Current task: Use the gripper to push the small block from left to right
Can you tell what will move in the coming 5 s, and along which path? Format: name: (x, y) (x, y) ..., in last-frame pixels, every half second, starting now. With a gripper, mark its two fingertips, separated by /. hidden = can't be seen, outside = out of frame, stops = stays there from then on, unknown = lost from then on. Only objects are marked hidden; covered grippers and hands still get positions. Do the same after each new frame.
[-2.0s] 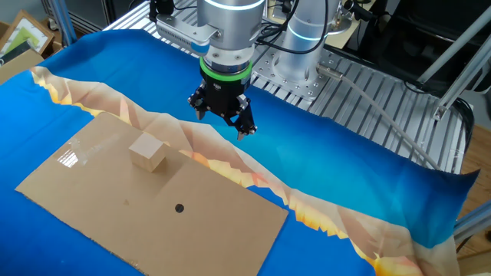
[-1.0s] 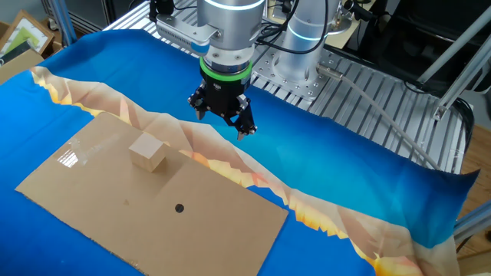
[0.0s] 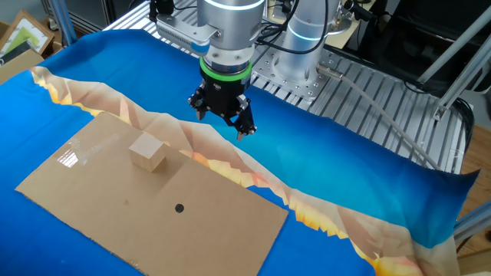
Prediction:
gripper: (238, 144)/(201, 124) (233, 144)/(211, 129) (229, 139)/(226, 137) (235, 142)/(235, 142) (232, 142)/(232, 142) (209, 137)/(209, 137) (185, 130)/(185, 130) (159, 122)/(159, 122) (156, 123)/(156, 123) stops

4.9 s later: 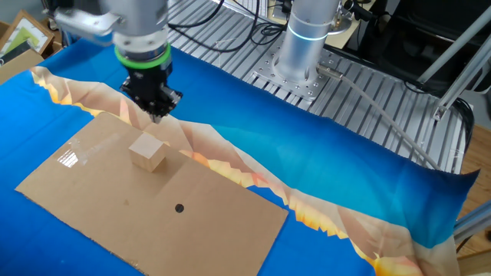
gripper: (155, 125)/(155, 125) (155, 125)/(155, 125) (155, 124)/(155, 124) (143, 123)/(143, 123) (112, 120)/(112, 120) (111, 122)/(111, 122) (113, 124)/(113, 124) (118, 129)/(118, 129) (119, 130)/(119, 130) stops

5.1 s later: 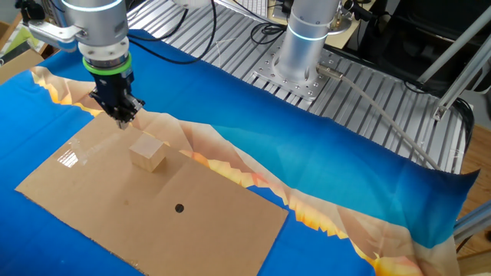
gripper: (119, 134)/(119, 134) (119, 134)/(119, 134) (119, 133)/(119, 133) (119, 136)/(119, 136) (122, 146)/(122, 146) (125, 147)/(125, 147) (125, 148)/(125, 148) (126, 149)/(126, 149) (128, 151)/(128, 151) (132, 152)/(132, 152) (133, 152)/(133, 152)

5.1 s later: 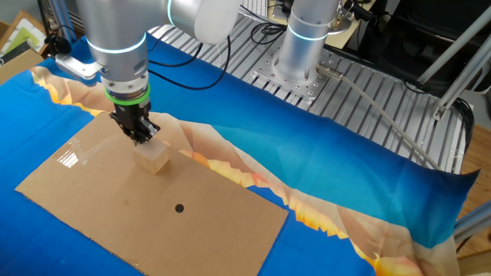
small wooden block: (152, 156) (152, 156) (152, 156) (155, 157) (162, 162) (166, 165) (168, 167) stops
gripper: (134, 151)/(134, 151) (137, 149)/(137, 149) (141, 150)/(141, 150) (146, 152)/(146, 152) (145, 156)/(145, 156) (150, 157)/(150, 157) (153, 158)/(153, 158) stops

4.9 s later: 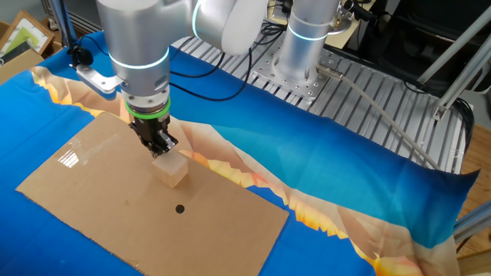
small wooden block: (170, 169) (170, 169) (171, 169) (171, 170) (172, 170) (172, 170) (172, 170) (173, 170) (174, 171) (180, 173) (185, 177)
gripper: (153, 160)/(153, 160) (154, 163)/(154, 163) (154, 164)/(154, 164) (154, 164)/(154, 164) (153, 166)/(153, 166) (153, 164)/(153, 164) (154, 165)/(154, 165) (156, 166)/(156, 166) (158, 166)/(158, 166) (165, 169)/(165, 169) (176, 171)/(176, 171)

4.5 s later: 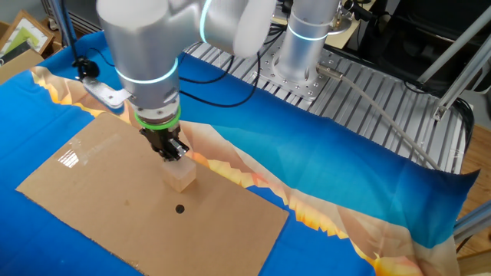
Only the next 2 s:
small wooden block: (180, 173) (185, 177) (190, 180) stops
gripper: (165, 170)/(165, 170) (179, 172)/(179, 172) (180, 173)/(180, 173) (178, 171)/(178, 171) (175, 163)/(175, 163)

